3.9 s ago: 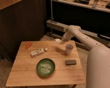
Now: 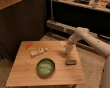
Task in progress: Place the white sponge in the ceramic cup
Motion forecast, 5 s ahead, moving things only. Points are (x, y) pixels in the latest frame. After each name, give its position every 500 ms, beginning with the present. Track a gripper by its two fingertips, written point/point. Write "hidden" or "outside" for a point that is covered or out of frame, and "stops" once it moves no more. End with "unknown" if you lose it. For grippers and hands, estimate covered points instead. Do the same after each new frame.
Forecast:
white sponge: (63, 44) (65, 44) (68, 43) (68, 43) stops
robot's right gripper: (65, 47)/(65, 44) (67, 46)/(67, 43) (70, 46)/(70, 43) (71, 45)/(72, 43) (72, 45)/(72, 42) (71, 45)/(71, 44) (70, 45)/(71, 44) (70, 47)/(71, 44) (69, 48)/(71, 43) (71, 46)/(71, 44) (70, 48)/(71, 43)

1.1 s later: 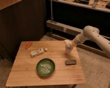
robot's right gripper: (70, 46)/(70, 43) (71, 45)/(72, 43) (72, 46)/(73, 42) (71, 45)/(72, 44) (70, 45)/(71, 44) (70, 47)/(70, 44) (70, 48)/(71, 43) (71, 46)/(72, 44) (70, 48)/(71, 44) (70, 48)/(71, 43) (71, 49)/(74, 40)

